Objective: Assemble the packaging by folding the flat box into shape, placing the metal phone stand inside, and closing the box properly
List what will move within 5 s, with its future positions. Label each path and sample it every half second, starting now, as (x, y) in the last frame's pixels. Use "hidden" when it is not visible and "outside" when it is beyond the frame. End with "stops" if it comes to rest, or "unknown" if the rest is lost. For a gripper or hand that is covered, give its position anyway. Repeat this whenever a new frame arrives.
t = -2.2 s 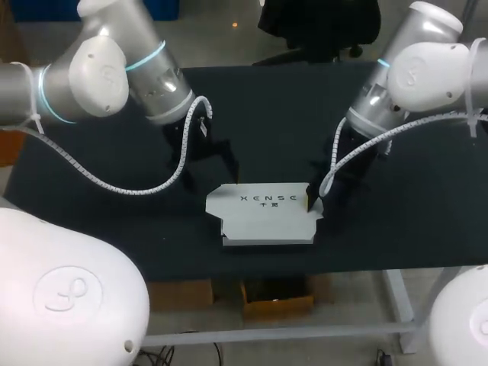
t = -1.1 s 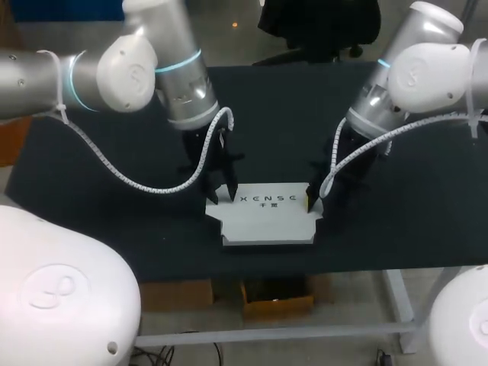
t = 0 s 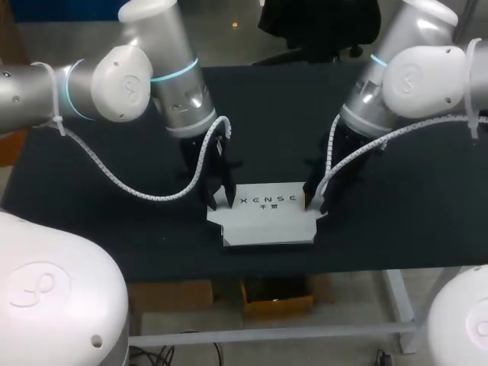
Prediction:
robot's left gripper: (222, 201) (223, 204) (223, 206) (224, 206) (224, 206) (224, 208) stops

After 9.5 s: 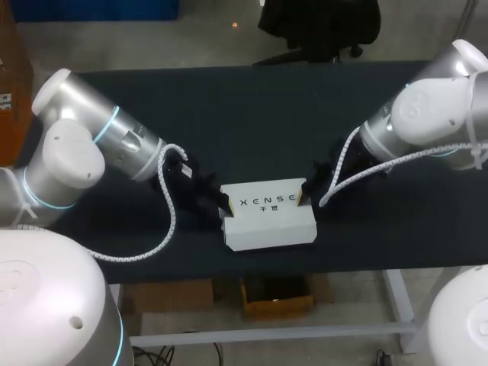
white XENSE cardboard box: (268, 214) (268, 213) (268, 212) (268, 210) (267, 209) (267, 208) (266, 207) (266, 206) (265, 205) stops
robot's left gripper: (223, 214) (223, 212) (223, 209) (222, 207) (222, 205) (222, 202) (222, 199) (220, 195) (219, 192) (219, 189) (220, 184)
robot's right gripper: (311, 206) (311, 205) (312, 205) (311, 202) (311, 199) (310, 197) (309, 194) (307, 191) (305, 188) (304, 185) (303, 182)

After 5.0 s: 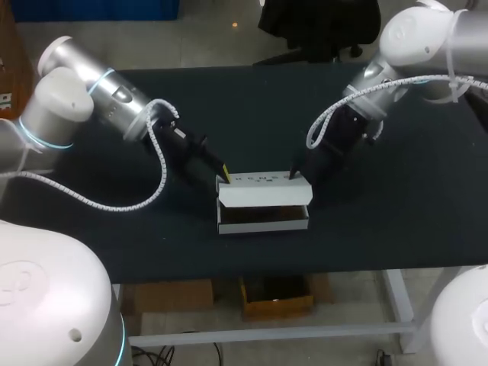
robot's left gripper: (220, 184) (220, 181) (220, 176) (219, 175) (219, 173) (220, 172) (219, 172) (219, 174) (219, 176) (219, 183) (219, 185)
robot's right gripper: (303, 182) (303, 180) (301, 178) (300, 174) (299, 171) (298, 169) (297, 169) (296, 171) (296, 174) (300, 178) (300, 180)

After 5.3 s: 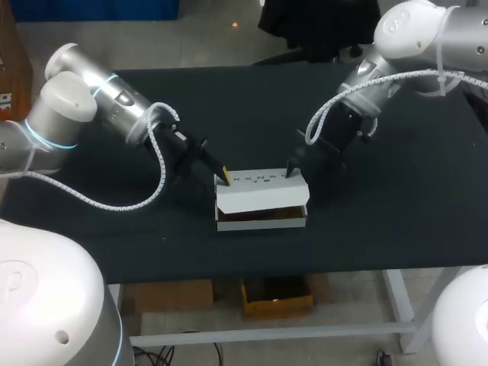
robot's left gripper: (219, 186) (218, 186) (214, 180) (215, 178) (222, 171) (225, 186) (232, 188) (236, 192) stops

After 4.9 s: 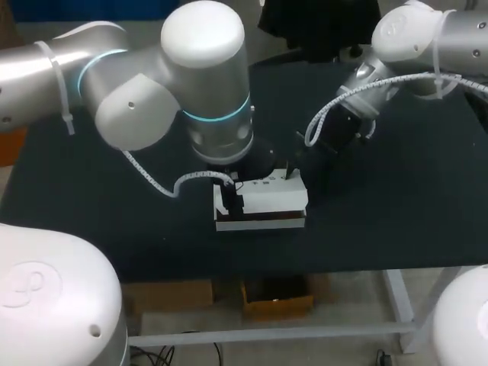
robot's left gripper: (235, 193) (236, 191) (241, 194) (241, 193) (240, 192) (243, 192) (245, 192) (247, 194) (248, 196) (248, 199) (248, 202)

